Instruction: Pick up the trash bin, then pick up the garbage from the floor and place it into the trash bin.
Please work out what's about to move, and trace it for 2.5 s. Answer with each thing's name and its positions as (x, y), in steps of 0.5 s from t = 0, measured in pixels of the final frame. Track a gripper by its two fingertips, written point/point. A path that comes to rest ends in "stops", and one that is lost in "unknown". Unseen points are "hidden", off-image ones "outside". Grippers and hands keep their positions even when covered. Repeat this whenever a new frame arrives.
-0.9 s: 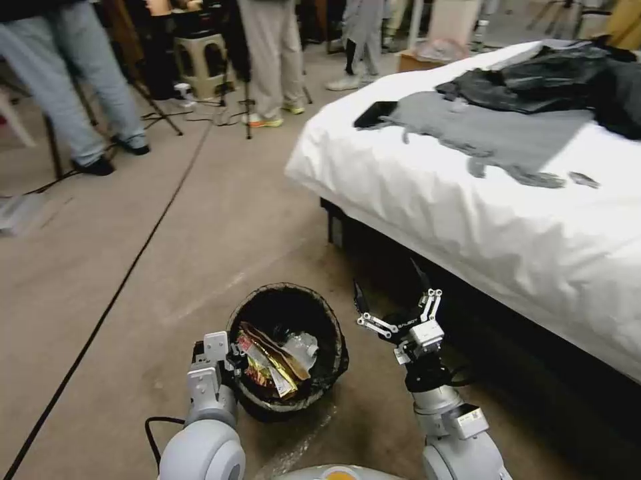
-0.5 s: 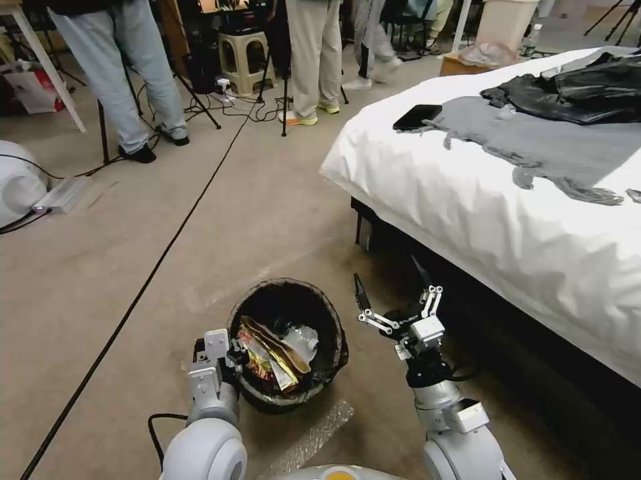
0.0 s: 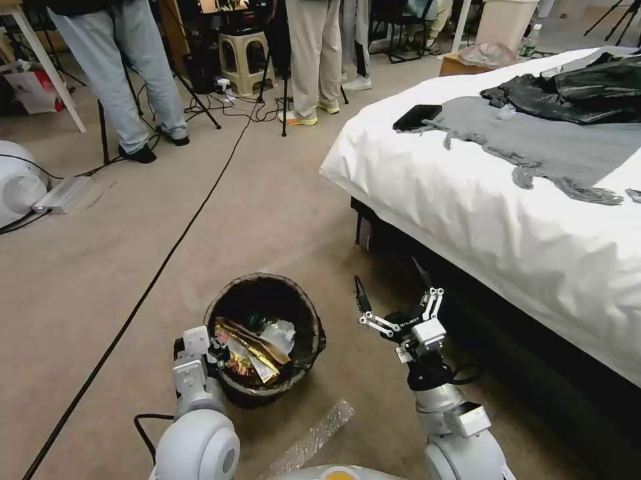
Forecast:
black lined trash bin: (264, 339) (257, 349) (259, 352) (259, 350) (258, 345) (257, 341)
robot's left gripper: (206, 331)/(206, 331) (206, 347)/(206, 347) (208, 354)/(226, 346) (211, 342)/(241, 330) (194, 318)/(234, 303) (184, 291)/(235, 282)
robot's right gripper: (411, 260)/(358, 278) (408, 261)/(356, 280) (401, 267)/(350, 288) (385, 278)/(335, 305) (389, 276)/(338, 301) (409, 265)/(356, 280)

